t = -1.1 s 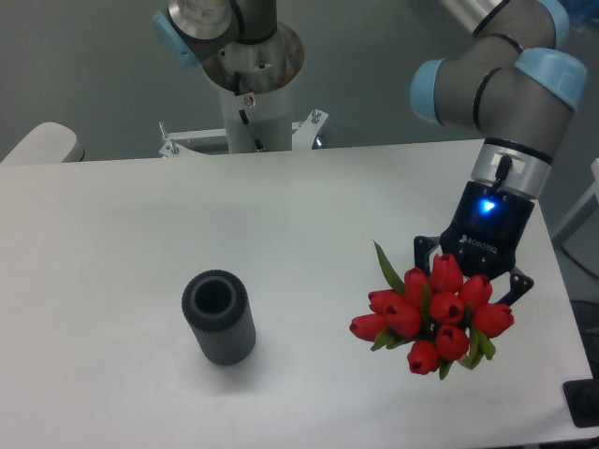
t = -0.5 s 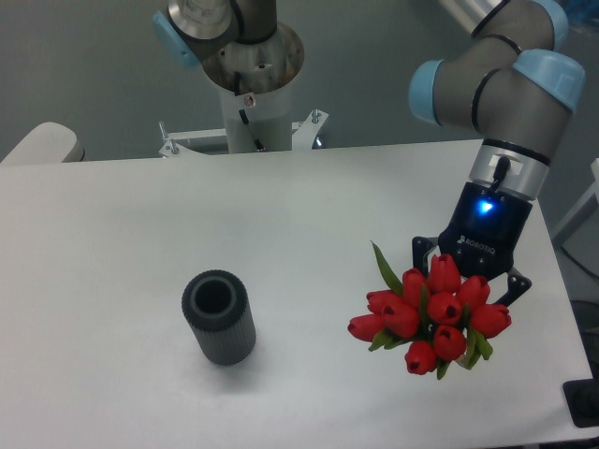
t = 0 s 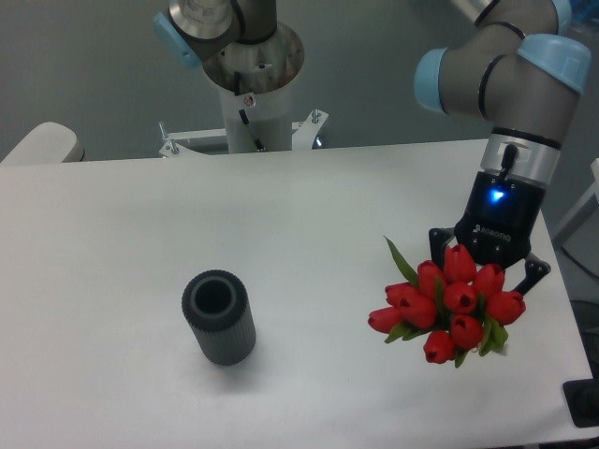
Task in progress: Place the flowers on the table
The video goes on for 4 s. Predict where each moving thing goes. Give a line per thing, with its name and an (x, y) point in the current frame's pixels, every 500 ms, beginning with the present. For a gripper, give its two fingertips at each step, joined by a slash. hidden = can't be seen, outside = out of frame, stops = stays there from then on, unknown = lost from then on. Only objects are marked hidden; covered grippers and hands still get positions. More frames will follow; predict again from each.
red tulip bouquet: (451, 306) (454, 294) (437, 276) (414, 262) (395, 254) (376, 247) (374, 262) stops
gripper: (480, 328)/(450, 316) (496, 309)/(470, 299) (472, 286)/(451, 275) (435, 266)/(422, 253) (411, 256)/(400, 243) (394, 246)/(386, 232) (407, 262)/(387, 231) (421, 294)/(383, 259) (443, 331)/(385, 300)

